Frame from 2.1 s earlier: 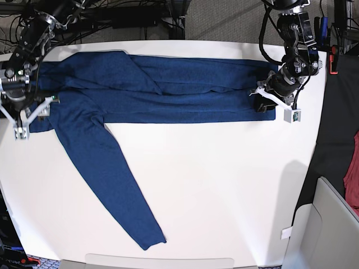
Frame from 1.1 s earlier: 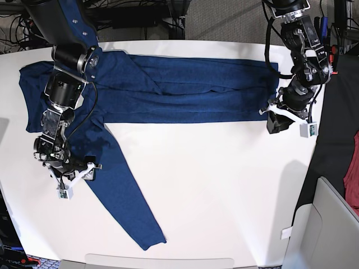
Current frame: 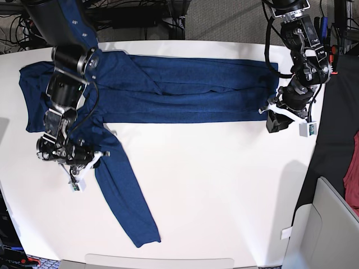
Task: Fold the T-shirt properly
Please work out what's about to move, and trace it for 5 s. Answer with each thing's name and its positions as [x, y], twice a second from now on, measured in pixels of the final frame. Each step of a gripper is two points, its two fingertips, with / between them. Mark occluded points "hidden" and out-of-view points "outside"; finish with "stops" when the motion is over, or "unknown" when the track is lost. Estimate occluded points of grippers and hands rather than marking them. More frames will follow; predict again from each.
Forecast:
dark blue long-sleeve T-shirt: [136, 106] [137, 103] [139, 99] [140, 96] stops
robot's left gripper: [277, 128]/[269, 129] [278, 125]/[270, 127] [278, 125]/[270, 126] [277, 121]/[269, 123] [272, 121]/[264, 123] [272, 120]/[265, 122] [271, 116]/[263, 118] stops
robot's right gripper: [98, 157]/[97, 157] [78, 134]/[76, 135] [106, 108]/[104, 109] [135, 89]/[134, 90] [138, 75]/[130, 85] [77, 139]/[60, 146] [108, 158]/[93, 168] [112, 172]/[96, 180] [109, 164]/[94, 171] [113, 164]/[98, 170] [105, 153]/[104, 153]

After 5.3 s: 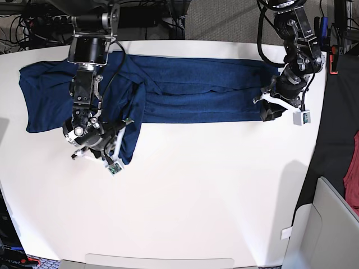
dark blue long-sleeve T-shirt: [142, 93] [144, 91] [145, 91] [144, 90] [144, 90] [144, 90] [144, 90] [144, 90] [144, 90] [144, 90] [154, 94]
robot's left gripper: [271, 117]/[263, 118] [272, 115]/[264, 117] [296, 104]/[289, 107] [295, 101]/[289, 105] [298, 101]/[291, 105] [292, 89]/[282, 94] [293, 98]/[280, 102] [290, 94]/[278, 97] [280, 92]/[271, 95] [258, 93]/[249, 95] [271, 105]/[269, 106]
robot's right gripper: [113, 143]/[112, 143] [177, 146]/[176, 147] [224, 134]/[223, 136] [239, 128]/[239, 129] [242, 115]/[240, 130] [164, 165]/[155, 178] [101, 133]/[90, 143] [70, 127]/[58, 134] [68, 121]/[56, 128] stops

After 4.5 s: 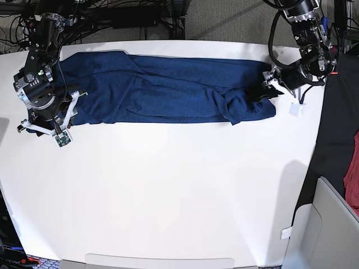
dark blue long-sleeve T-shirt: [144, 90] [154, 94] [162, 98] [143, 96] [137, 95] stops
robot's left gripper: [258, 93]/[249, 95] [271, 105]/[269, 106] [284, 121]/[282, 122] [220, 119]/[218, 119] [178, 109]/[176, 109] [169, 103]/[159, 99] [196, 105]/[186, 101] [177, 92]/[168, 88] [159, 112]/[154, 111] [164, 128]/[160, 127] [217, 106]/[208, 104]
robot's right gripper: [68, 121]/[56, 128] [67, 121]/[55, 128] [65, 119]/[53, 126] [64, 120]/[51, 127] [57, 120]/[45, 125] [60, 119]/[47, 125] [59, 119]/[46, 124] [56, 119]/[44, 124] [53, 119]/[40, 124] [48, 119]/[36, 124] [45, 110]/[30, 119]

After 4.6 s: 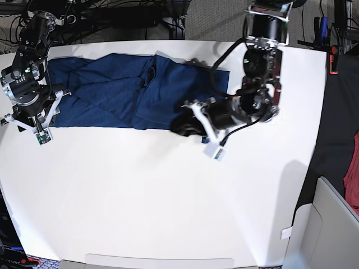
robot's left gripper: [178, 129]/[173, 127] [218, 106]/[209, 103] [216, 107]/[208, 105] [216, 104]/[207, 102] [216, 104]/[207, 101] [211, 102]/[202, 99] stops
robot's right gripper: [49, 119]/[37, 124] [46, 106]/[30, 116] [55, 78]/[39, 83] [53, 91]/[36, 94] [69, 86]/[47, 89] [68, 94]/[47, 94] [76, 83]/[60, 85] [71, 93]/[62, 95] [61, 95]/[44, 97] [71, 91]/[54, 92] [88, 94]/[71, 96]

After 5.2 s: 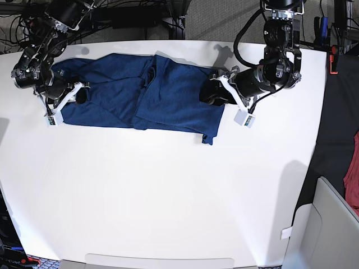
dark blue long-sleeve T-shirt: [139, 95] [150, 98] [162, 101] [175, 105] [184, 106] [187, 107] [186, 107] [185, 107] [186, 108] stops
robot's left gripper: [209, 101]/[201, 98] [209, 101]/[201, 98] [227, 104]/[218, 102] [241, 98]/[232, 97] [239, 92]/[231, 91] [222, 90]/[214, 89] [223, 90]/[215, 89] [223, 91]/[215, 89] [224, 90]/[215, 89] [224, 91]/[215, 89] [232, 93]/[223, 92]
robot's right gripper: [85, 94]/[77, 95] [78, 116]/[75, 116] [143, 126]/[140, 128] [174, 131]/[171, 134] [199, 131]/[196, 134] [217, 114]/[215, 118] [214, 120]/[204, 134] [145, 132]/[132, 138] [163, 134]/[152, 138] [168, 138]/[166, 139] [195, 132]/[194, 134]

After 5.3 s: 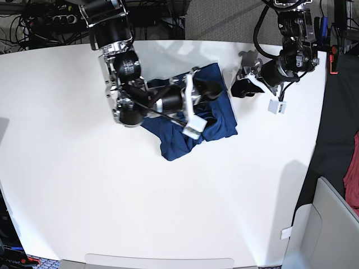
dark blue long-sleeve T-shirt: [188, 109] [188, 109] [188, 109] [189, 107] [191, 103] [191, 102] [186, 101] [179, 101] [176, 98] [177, 96] [173, 113]
robot's right gripper: [220, 86]/[218, 89] [163, 152]/[149, 162] [181, 155]/[168, 162] [188, 147]/[176, 151] [189, 146]/[187, 147] [199, 138]/[197, 139] [191, 135]/[189, 137] [175, 136]/[173, 137] [176, 127]/[171, 130] [177, 121]/[175, 123] [168, 151]/[165, 152]

